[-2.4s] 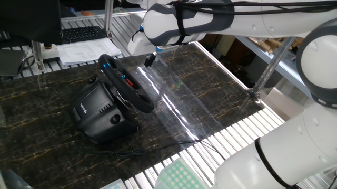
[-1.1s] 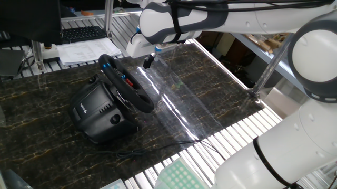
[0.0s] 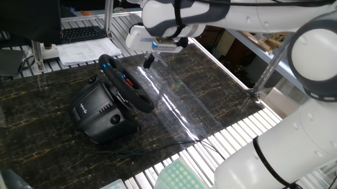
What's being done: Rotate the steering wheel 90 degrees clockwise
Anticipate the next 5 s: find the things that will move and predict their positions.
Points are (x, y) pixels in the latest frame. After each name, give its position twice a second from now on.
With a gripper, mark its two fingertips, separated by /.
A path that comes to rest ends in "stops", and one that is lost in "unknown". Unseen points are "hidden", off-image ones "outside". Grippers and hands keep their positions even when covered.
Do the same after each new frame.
gripper: (146, 67)/(146, 67) (146, 69)/(146, 69) (146, 71)/(146, 71) (144, 75)/(144, 75) (148, 80)/(148, 80) (151, 86)/(151, 86) (149, 88)/(149, 88) (144, 93)/(144, 93) (143, 95)/(143, 95) (143, 101)/(143, 101) (143, 106)/(143, 106)

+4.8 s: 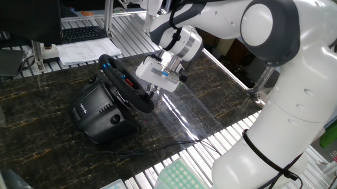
gripper: (143, 105)/(143, 105) (143, 106)/(143, 106) (140, 107)/(140, 107) (139, 106)/(139, 106) (137, 105)/(137, 105) (135, 104)/(135, 104) (132, 103)/(132, 103) (130, 101)/(130, 101) (128, 99)/(128, 99) (127, 97)/(127, 97) (125, 95)/(125, 95)

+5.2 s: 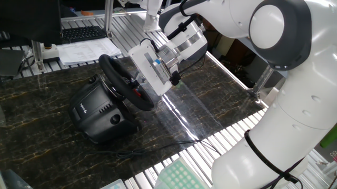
gripper: (124, 92)/(124, 92) (123, 91)/(123, 91) (121, 89)/(121, 89) (119, 86)/(119, 86) (119, 84)/(119, 84) (119, 84)/(119, 84) (119, 84)/(119, 84) (118, 83)/(118, 83) (123, 81)/(123, 81) (130, 77)/(130, 77) (138, 74)/(138, 74)

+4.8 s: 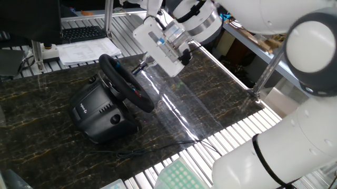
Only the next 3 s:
gripper: (133, 75)/(133, 75) (146, 72)/(146, 72) (155, 71)/(155, 71) (160, 70)/(160, 70) (167, 72)/(167, 72) (169, 75)/(169, 75) (168, 76)/(168, 76)

